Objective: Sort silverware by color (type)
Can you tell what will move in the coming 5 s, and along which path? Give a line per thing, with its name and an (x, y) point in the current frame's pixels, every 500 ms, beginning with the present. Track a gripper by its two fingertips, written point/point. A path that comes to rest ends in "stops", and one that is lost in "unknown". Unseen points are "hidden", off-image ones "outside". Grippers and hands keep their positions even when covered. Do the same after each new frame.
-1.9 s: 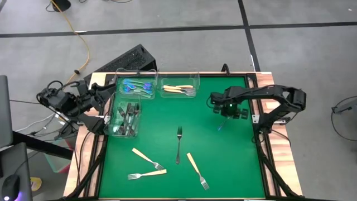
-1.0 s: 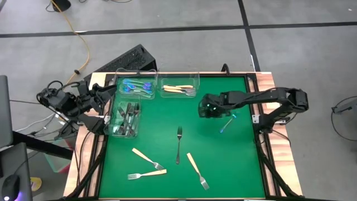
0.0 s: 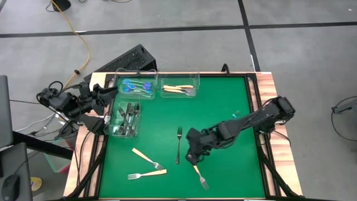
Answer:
fork with light wooden handle: (198, 171) (198, 171) (198, 171) (198, 171) (199, 169) (198, 162) (202, 164) (195, 151) (189, 132) (174, 115) (170, 87)
robot's right gripper: (187, 153)/(190, 148) (188, 162)/(192, 156) (188, 166)/(196, 157) (191, 167)/(198, 158) (192, 164)/(199, 156) (197, 160)/(201, 156) (195, 158)/(197, 156) (189, 144)/(190, 143) (182, 124)/(183, 123) (166, 111)/(167, 109) (164, 83)/(165, 82)

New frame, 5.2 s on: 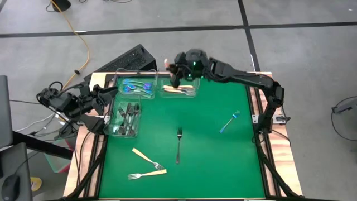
fork with light wooden handle: (172, 73) (177, 79) (178, 84) (175, 86) stops
robot's left gripper: (118, 88)/(119, 91) (117, 86)/(118, 89) (117, 86)/(118, 88) (117, 86)/(118, 88) (117, 86)/(118, 88) (118, 88)/(119, 90) (118, 88)/(119, 90) (119, 90)/(120, 92) (123, 98)/(123, 100) (123, 100)/(124, 101) (123, 102)/(124, 102)
robot's right gripper: (166, 69)/(168, 67) (173, 77)/(173, 75) (173, 81)/(175, 78) (171, 81)/(174, 73) (174, 58)/(177, 49) (215, 53)/(219, 44) (242, 77)/(244, 68) (224, 96)/(225, 86) (245, 90)/(244, 81) (252, 89)/(251, 80) (240, 96)/(239, 88)

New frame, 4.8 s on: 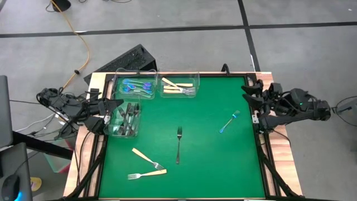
robot's left gripper: (123, 100)/(124, 101) (123, 102)/(124, 103) (125, 106)/(125, 107) (125, 114)/(125, 116) (124, 124)/(122, 127) (124, 123)/(122, 126) (123, 123)/(120, 127) (132, 137)/(130, 141) (138, 146)/(136, 152) (140, 150)/(138, 156) (144, 152)/(141, 158)
robot's right gripper: (242, 95)/(241, 87) (246, 92)/(242, 85) (220, 103)/(217, 97) (191, 118)/(190, 111) (169, 142)/(172, 133) (169, 150)/(174, 142) (184, 143)/(190, 135) (188, 141)/(194, 133) (189, 140)/(195, 133) (187, 145)/(194, 139) (188, 149)/(194, 143)

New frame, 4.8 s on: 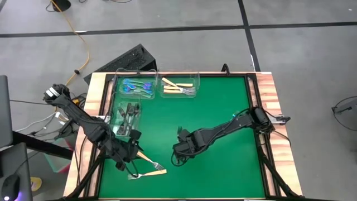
fork with light wooden handle: (148, 159) (148, 159) (148, 159) (147, 159) (146, 159) (144, 159) (141, 146) (137, 133) (134, 121) (137, 118) (139, 116)
robot's left gripper: (143, 151)/(140, 157) (146, 156)/(144, 162) (146, 153)/(143, 158) (146, 156)/(143, 162) (144, 159)/(143, 161) (146, 160)/(145, 161) (151, 151)/(150, 152) (145, 132)/(145, 133) (136, 122)/(135, 123) (135, 116)/(134, 118) (140, 118)/(140, 119)
robot's right gripper: (187, 149)/(194, 142) (188, 151)/(194, 144) (188, 151)/(194, 144) (189, 152)/(195, 145) (189, 153)/(195, 146) (186, 154)/(192, 147) (175, 142)/(182, 134) (174, 131)/(181, 121) (154, 120)/(160, 109) (141, 118)/(146, 107) (139, 117)/(143, 105)

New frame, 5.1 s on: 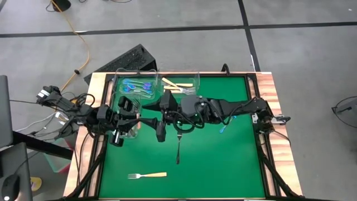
fork with light wooden handle: (138, 115) (143, 112) (145, 109) (159, 93) (177, 87) (180, 88) stops
robot's left gripper: (140, 117)/(139, 119) (144, 115)/(144, 117) (146, 113)/(146, 115) (147, 101)/(148, 106) (147, 101)/(149, 104) (141, 99)/(143, 102) (131, 93)/(133, 96) (132, 95)/(133, 97) (134, 98)/(136, 100) (142, 107)/(144, 110) (149, 123)/(149, 127)
robot's right gripper: (139, 118)/(143, 105) (139, 113)/(143, 102) (143, 107)/(144, 106) (155, 85)/(155, 84) (170, 73)/(171, 73) (180, 83)/(180, 82) (178, 88)/(178, 86) (178, 89)/(179, 83) (174, 75)/(176, 66) (191, 59)/(194, 49) (218, 81)/(220, 72)

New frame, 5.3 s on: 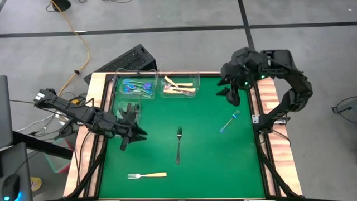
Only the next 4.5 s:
robot's left gripper: (147, 134)/(147, 137) (141, 155)/(140, 158) (139, 163)/(138, 167) (141, 161)/(140, 165) (141, 160)/(141, 164) (141, 159)/(141, 163) stops
robot's right gripper: (216, 95)/(218, 86) (211, 114)/(212, 105) (197, 130)/(195, 121) (180, 130)/(180, 122) (179, 133)/(180, 125) (178, 130)/(179, 123) (181, 130)/(182, 125) (181, 126)/(181, 126) (175, 121)/(175, 121) (177, 129)/(176, 126)

